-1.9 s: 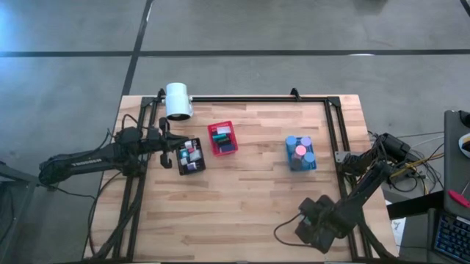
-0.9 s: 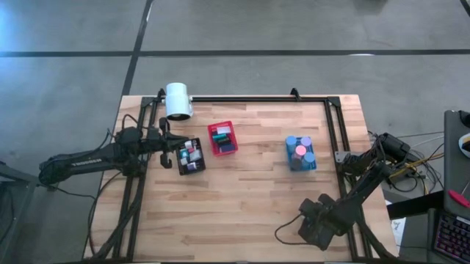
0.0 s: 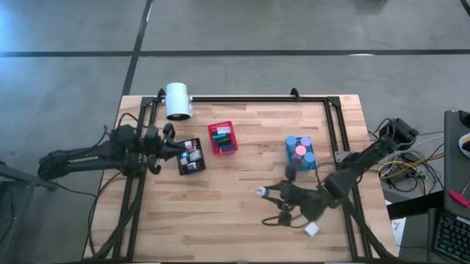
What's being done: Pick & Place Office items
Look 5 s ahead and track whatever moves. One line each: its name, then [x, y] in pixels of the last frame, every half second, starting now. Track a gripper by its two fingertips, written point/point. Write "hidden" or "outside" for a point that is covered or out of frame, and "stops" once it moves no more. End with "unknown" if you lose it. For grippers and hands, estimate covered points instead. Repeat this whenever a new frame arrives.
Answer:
teal thread spool: [262, 192] [239, 164] [238, 145] [239, 140] [239, 135] [240, 132] [240, 132] [240, 133] [240, 133] [231, 129] [195, 139]
robot's left gripper: [187, 148]/[186, 150] [195, 149]/[191, 163] [213, 140]/[212, 158] [232, 133]/[234, 149] [235, 127]/[238, 141] [236, 130]/[238, 142] [240, 131]/[241, 141] [240, 131]/[241, 138] [239, 131]/[240, 137] [231, 128]/[233, 134] [193, 134]/[196, 143]
robot's right gripper: [263, 195]/[264, 189] [240, 165]/[240, 159] [240, 150]/[240, 145] [241, 142]/[240, 137] [241, 136]/[241, 132] [241, 134]/[241, 130] [241, 134]/[241, 130] [241, 136]/[241, 131] [241, 137]/[241, 131] [243, 139]/[243, 130] [269, 152]/[268, 144]

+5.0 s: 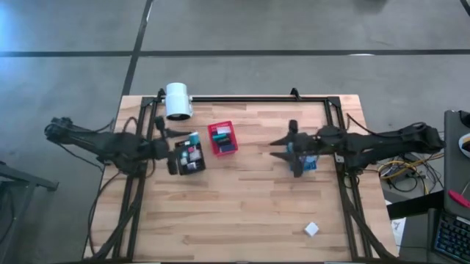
teal thread spool: [195, 139] [182, 147] [183, 149] [184, 151] [186, 155] [188, 159] [189, 161] [189, 162] [189, 166] stops
robot's left gripper: [193, 134]/[196, 143] [181, 142]/[183, 151] [180, 144]/[182, 152] [179, 136]/[182, 144] [187, 149]/[189, 157] [189, 157]/[191, 164] [189, 158]/[191, 165] [189, 158]/[192, 165] [190, 155]/[194, 170] [190, 149]/[191, 159] [182, 152]/[182, 152]
robot's right gripper: [269, 152]/[268, 144] [290, 147]/[290, 146] [291, 148]/[291, 148] [292, 147]/[292, 147] [292, 147]/[292, 147] [292, 143]/[292, 143] [292, 142]/[292, 142] [292, 142]/[292, 142] [292, 143]/[292, 143] [291, 144]/[291, 144] [292, 150]/[292, 150]

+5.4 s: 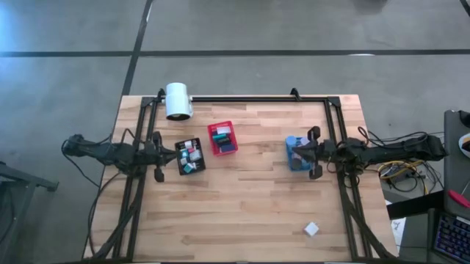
small white box: [311, 230] [311, 230] [311, 230] hidden hidden hidden hidden hidden hidden hidden [248, 216]
robot's right gripper: [292, 149]/[292, 149] [289, 158]/[289, 158] [297, 187]/[297, 187] [299, 212]/[299, 212] [299, 223]/[300, 218] [304, 234]/[304, 221] [307, 240]/[303, 224] [313, 239]/[306, 222] [313, 238]/[306, 222] [300, 234]/[296, 226] [253, 226]/[250, 217]

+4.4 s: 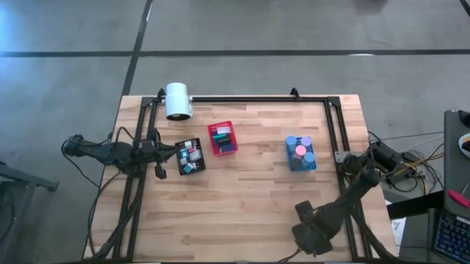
small white box: hidden [248, 216] [257, 203] [270, 182] [284, 161] [286, 161] [285, 158] [285, 156] [285, 155] [277, 156] [260, 154]
robot's right gripper: [308, 234]/[304, 225] [261, 228]/[257, 219] [240, 202]/[237, 192] [259, 181]/[258, 171] [281, 166]/[280, 157] [282, 166]/[282, 158] [282, 163]/[282, 155] [281, 159]/[282, 151] [282, 159]/[283, 151] [271, 160]/[273, 152] [258, 156]/[259, 147]

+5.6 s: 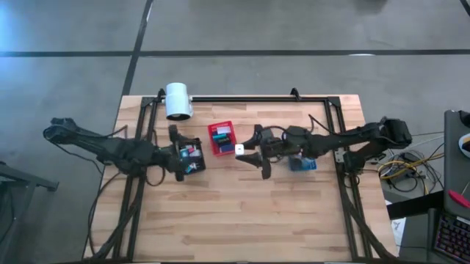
small white box: [239, 150] [227, 149] [225, 150] [225, 149] [225, 149] [225, 148] [210, 145] [193, 147] [189, 152] [189, 155] [191, 158]
robot's left gripper: [201, 142]/[202, 157] [220, 149]/[220, 161] [222, 145]/[224, 159] [226, 146]/[226, 159] [228, 147]/[228, 156] [228, 147]/[228, 154] [214, 139]/[216, 149] [191, 140]/[193, 151] [188, 152]/[192, 161] stops
robot's right gripper: [237, 156]/[236, 148] [226, 155]/[224, 147] [224, 156]/[222, 149] [224, 157]/[222, 149] [223, 157]/[222, 149] [223, 157]/[222, 150] [231, 158]/[228, 144] [267, 150]/[266, 143] [286, 152]/[286, 152] stops

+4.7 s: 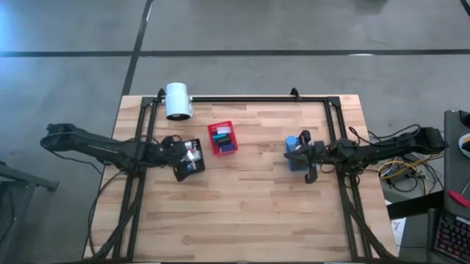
small white box: [189, 155] [192, 159] [198, 166] stops
robot's left gripper: [187, 153]/[191, 161] [189, 150]/[194, 164] [194, 148]/[193, 162] [171, 141]/[171, 141] [179, 148]/[179, 148] [185, 154]/[185, 154] stops
robot's right gripper: [284, 155]/[284, 155] [284, 155]/[284, 155] [284, 156]/[284, 156] [288, 143]/[288, 143] [293, 140]/[293, 139] stops

